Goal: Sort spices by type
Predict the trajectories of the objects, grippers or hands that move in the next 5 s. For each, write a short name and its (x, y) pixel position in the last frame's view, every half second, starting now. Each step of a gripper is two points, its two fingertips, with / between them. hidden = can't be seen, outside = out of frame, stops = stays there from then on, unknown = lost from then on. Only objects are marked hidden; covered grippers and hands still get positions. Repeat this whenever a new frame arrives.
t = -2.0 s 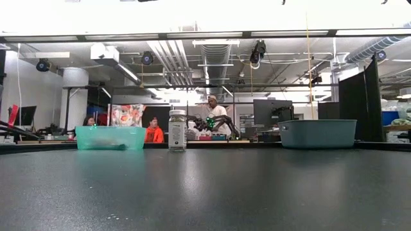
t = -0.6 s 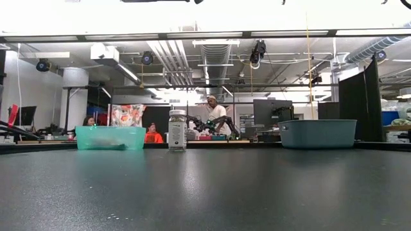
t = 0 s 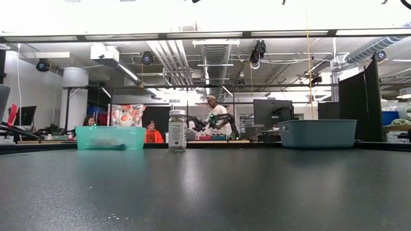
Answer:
right gripper: outside outside outside outside outside (205, 32)/(215, 46) (210, 27)/(215, 45) (228, 63)/(228, 72) (232, 80)/(235, 82) (228, 69)/(231, 74) (215, 38)/(220, 55)

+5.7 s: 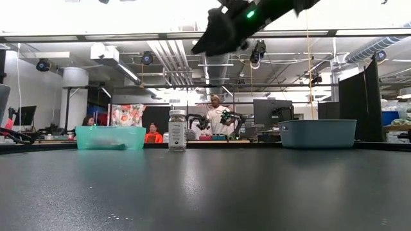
glass spice jar with white label: (177, 130) (177, 130) (178, 130) (179, 130) (177, 129) (180, 103) (227, 12) (324, 1) (343, 4) (348, 0) (356, 3)
right gripper: (191, 51)/(206, 55) (173, 92)/(187, 93) (168, 112)/(183, 112) (170, 119)/(186, 119) (169, 120)/(185, 120) (167, 116)/(182, 115) outside outside outside outside outside

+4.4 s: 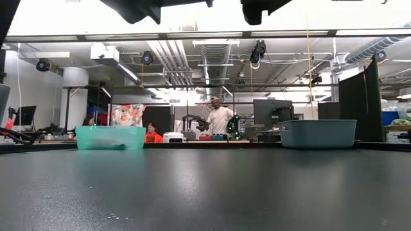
glass spice jar with white label: (347, 0) (351, 2) (373, 9) (374, 13) (371, 15) (374, 10) hidden hidden hidden hidden hidden
left gripper: outside outside (366, 13)/(385, 0) (367, 15)/(391, 1) (369, 18)/(398, 1) (372, 10)/(399, 0) outside outside outside outside outside

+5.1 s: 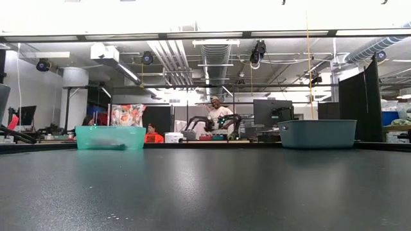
left gripper: outside outside outside outside outside outside (102, 23)/(93, 8) (102, 38)/(99, 26) (104, 50)/(100, 38) (103, 61)/(94, 47) (102, 67)/(91, 53)

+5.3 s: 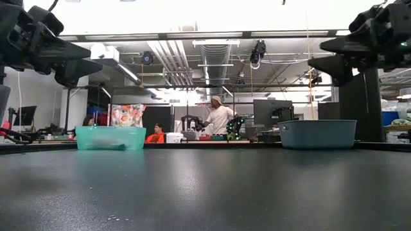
right gripper: (320, 46)/(308, 62) (329, 47)/(313, 61) (338, 48)/(318, 59) stops

